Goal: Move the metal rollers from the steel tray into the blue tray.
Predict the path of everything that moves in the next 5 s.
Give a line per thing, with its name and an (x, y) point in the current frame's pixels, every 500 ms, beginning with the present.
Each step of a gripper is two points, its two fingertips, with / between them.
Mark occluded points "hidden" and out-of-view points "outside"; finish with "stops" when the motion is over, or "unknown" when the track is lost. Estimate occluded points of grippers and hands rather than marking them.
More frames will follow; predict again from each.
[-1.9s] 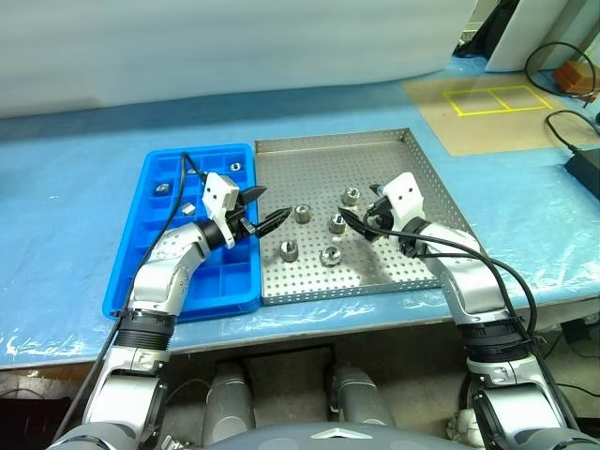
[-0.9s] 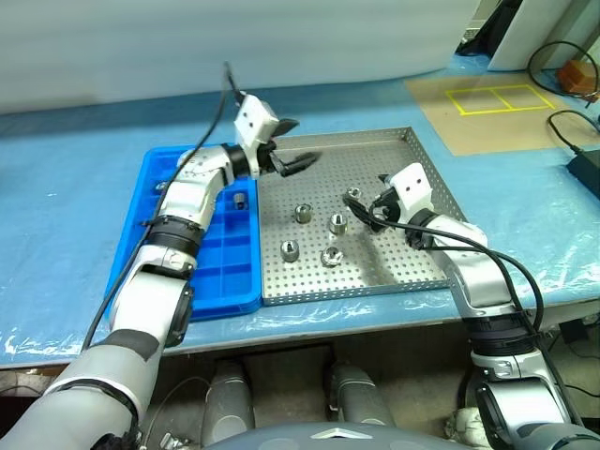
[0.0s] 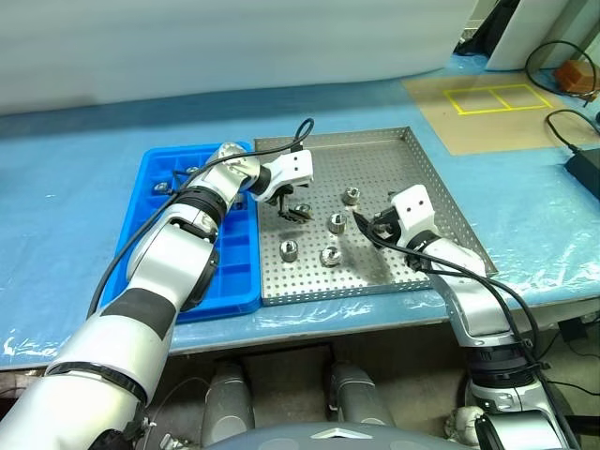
metal roller: (303, 214) (300, 214) (301, 221) (295, 210) (259, 176) (196, 203) (173, 217) (175, 210) (175, 213) hidden hidden
metal roller: (289, 250) (287, 250) (287, 246) (287, 245) (286, 247) (297, 246) (314, 244) (309, 244) (306, 243) (305, 244) (291, 244)
metal roller: (330, 256) (328, 256) (328, 250) (328, 249) (326, 251) (338, 253) (353, 255) (349, 253) (346, 252) (345, 253) (332, 250)
left gripper: (308, 186)/(312, 219) (304, 206)/(308, 239) (306, 215)/(308, 233) (301, 200)/(306, 219) (265, 166)/(272, 186) (202, 193)/(214, 208) (175, 208)/(191, 218) (173, 202)/(191, 211) (179, 198)/(206, 210) (212, 186)/(238, 205) (271, 200)/(282, 227)
right gripper: (388, 193)/(352, 211) (388, 199)/(352, 216) (388, 201)/(353, 217) (381, 200)/(347, 217) (358, 189)/(327, 212) (264, 173)/(253, 216) (236, 188)/(228, 232) (250, 190)/(240, 230) (255, 189)/(245, 227) (274, 187)/(261, 225) (339, 195)/(317, 228)

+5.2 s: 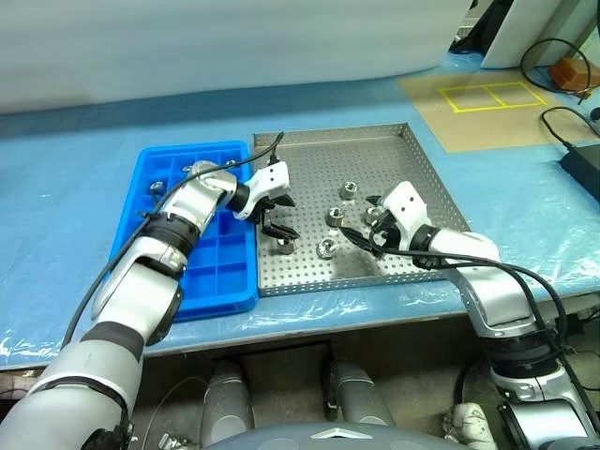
metal roller: hidden hidden (142, 239) hidden hidden (157, 228) (176, 219) (176, 219) (176, 219) hidden hidden
metal roller: (286, 245) (285, 244) (282, 244) (285, 231) (276, 215) (217, 213) (171, 255) (158, 266) (148, 264) (151, 272) (154, 278)
metal roller: (326, 248) (326, 248) (323, 248) (324, 248) (326, 248) (337, 251) (352, 253) (352, 253) (352, 253) (347, 252) (339, 250)
left gripper: (295, 205)/(300, 236) (299, 231)/(292, 263) (293, 233)/(287, 264) (297, 223)/(292, 246) (287, 206)/(285, 224) (224, 203)/(232, 219) (175, 244)/(191, 257) (161, 254)/(177, 266) (151, 252)/(167, 264) (196, 209)/(210, 230) (256, 181)/(267, 210)
right gripper: (365, 199)/(339, 229) (367, 201)/(338, 228) (366, 206)/(337, 233) (360, 196)/(333, 225) (341, 185)/(318, 218) (277, 183)/(265, 222) (243, 198)/(239, 240) (239, 202)/(238, 246) (243, 202)/(241, 246) (289, 191)/(279, 229) (337, 185)/(320, 219)

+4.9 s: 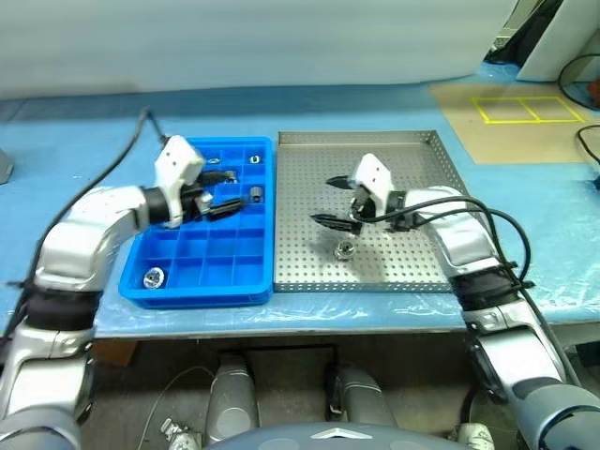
metal roller: hidden hidden (138, 241) (138, 241) (140, 239) (145, 236) (148, 233) hidden hidden hidden hidden
metal roller: (154, 278) hidden (126, 296) (130, 296) (134, 294) (138, 290) (141, 287) (146, 282) (152, 278) (156, 275) hidden
metal roller: (344, 250) (326, 247) (321, 246) (320, 244) (302, 231) (262, 204) (225, 197) (203, 219) (180, 241) (194, 246) hidden
left gripper: (232, 175)/(245, 202) (310, 209)/(314, 240) (323, 233)/(324, 264) (329, 235)/(332, 263) (311, 223)/(317, 244) (269, 196)/(279, 214) (231, 186)/(243, 203) (207, 208)/(222, 223) (184, 230)/(202, 244) (208, 199)/(233, 223) (277, 208)/(295, 233)
right gripper: (325, 182)/(310, 217) (373, 198)/(349, 229) (390, 208)/(360, 236) (384, 206)/(355, 234) (362, 198)/(335, 228) (317, 189)/(297, 225) (283, 182)/(268, 223) (275, 185)/(263, 226) (267, 188)/(258, 230) (288, 187)/(277, 225) (339, 192)/(320, 222)

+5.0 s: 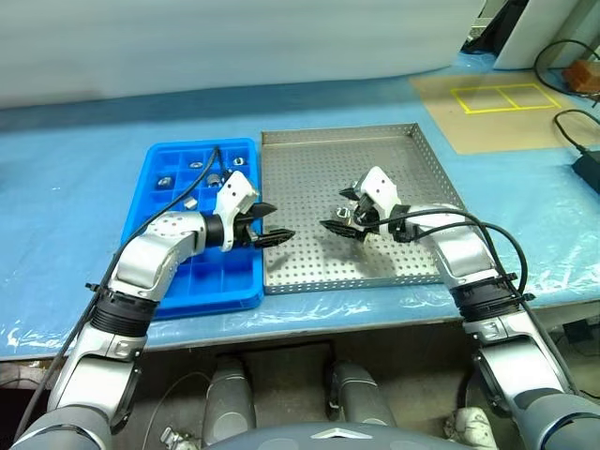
metal roller: hidden hidden hidden (185, 252) (190, 247) (194, 245) (195, 245) (197, 247) hidden hidden hidden
metal roller: (343, 217) (344, 217) (341, 218) (321, 214) (261, 205) (244, 223) (251, 245) (249, 245) (235, 248) stops
metal roller: hidden hidden hidden hidden hidden (392, 221) (395, 222) (392, 222) (377, 216) (379, 215) (370, 208)
metal roller: (357, 189) (358, 190) (357, 190) (357, 190) (365, 191) (370, 192) (370, 192) hidden (352, 189) stops
left gripper: (277, 208)/(295, 233) (282, 204)/(300, 230) (279, 207)/(297, 234) (256, 202)/(275, 227) (204, 188)/(228, 209) (200, 192)/(224, 213) (209, 192)/(233, 213) (240, 193)/(264, 214) (288, 199)/(307, 223) (290, 205)/(309, 229) (272, 201)/(291, 224)
right gripper: (339, 192)/(320, 222) (345, 205)/(323, 231) (341, 208)/(324, 228) (318, 205)/(305, 222) (253, 197)/(247, 217) (237, 210)/(228, 232) (252, 211)/(243, 235) (323, 181)/(307, 202) (391, 201)/(370, 217) (386, 206)/(368, 218) (365, 199)/(351, 210)

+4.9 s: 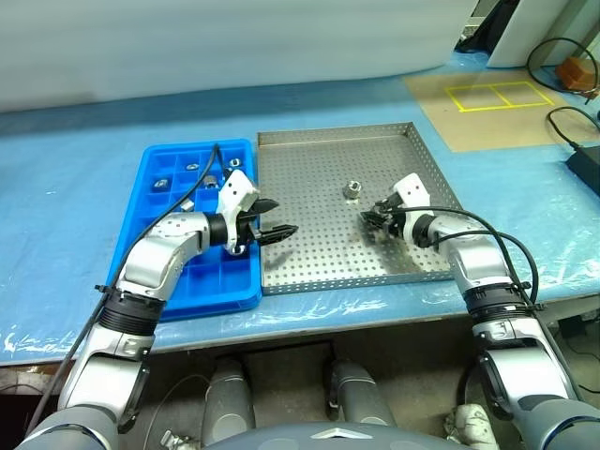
metal roller: hidden hidden (163, 225) (174, 220) hidden hidden hidden hidden hidden hidden (163, 225)
metal roller: hidden (141, 285) (153, 277) (162, 269) (164, 268) hidden hidden hidden hidden (140, 284) (152, 276)
metal roller: hidden (180, 254) (192, 248) (202, 244) (203, 243) (191, 248) hidden hidden hidden (180, 254) hidden
metal roller: (236, 248) (236, 248) (247, 246) (256, 244) (257, 243) (246, 246) (236, 247) (235, 247) (235, 247) (236, 247) hidden
metal roller: (379, 212) (333, 190) (251, 188) (232, 206) (231, 216) (221, 224) hidden hidden hidden (212, 226) (215, 228)
metal roller: (352, 189) hidden (369, 191) (378, 194) (379, 195) (364, 193) (353, 190) (352, 189) (349, 189) (307, 180) (259, 204)
left gripper: (279, 204)/(298, 228) (241, 186)/(262, 208) (161, 175)/(190, 194) (152, 184)/(186, 200) (178, 182)/(208, 199) (246, 178)/(271, 197) (290, 179)/(311, 201) (290, 186)/(311, 209) (287, 188)/(308, 210) (252, 172)/(275, 195) (218, 179)/(242, 202)
right gripper: (375, 203)/(360, 214) (326, 182)/(313, 196) (243, 177)/(234, 195) (229, 189)/(218, 209) (249, 168)/(228, 196) (323, 157)/(297, 176) (360, 162)/(336, 171) (352, 179)/(336, 190) (347, 184)/(336, 195) (304, 172)/(294, 188) (255, 193)/(247, 217)

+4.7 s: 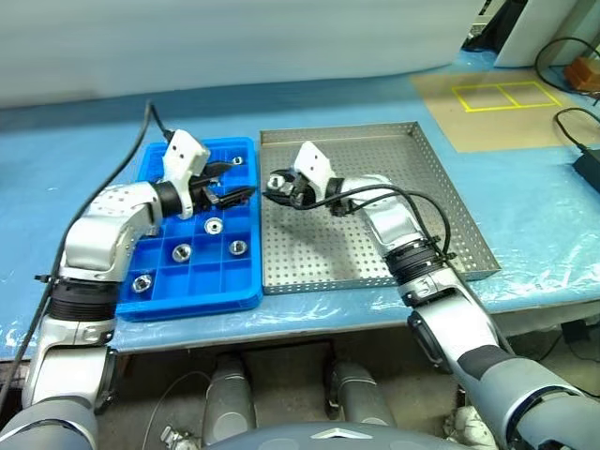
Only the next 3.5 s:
metal roller: (151, 231) (171, 221) (191, 212) (192, 212) hidden hidden hidden hidden
metal roller: (142, 283) (159, 271) (177, 258) (177, 258) (170, 263) (165, 266) hidden hidden
metal roller: (182, 253) hidden hidden hidden hidden (199, 243) (191, 247) (190, 248)
metal roller: (238, 247) hidden hidden (257, 241) (257, 241) (253, 243) (246, 245) (245, 245)
metal roller: (214, 226) (216, 230) (219, 234) (217, 236) (225, 228) (235, 219) hidden hidden
metal roller: (277, 183) (248, 219) (219, 254) (225, 264) (229, 271) (222, 273) (213, 274) (210, 275)
left gripper: (233, 165)/(256, 189) (207, 188)/(233, 211) (181, 210)/(210, 232) (189, 208)/(217, 231) (215, 194)/(242, 215) (247, 182)/(272, 202) (267, 184)/(289, 204) (272, 187)/(293, 207)
right gripper: (271, 172)/(262, 193) (244, 207)/(237, 232) (216, 242)/(211, 272) (218, 237)/(214, 274) (283, 213)/(271, 247) (349, 192)/(328, 217) (359, 189)/(335, 214) (363, 190)/(337, 215)

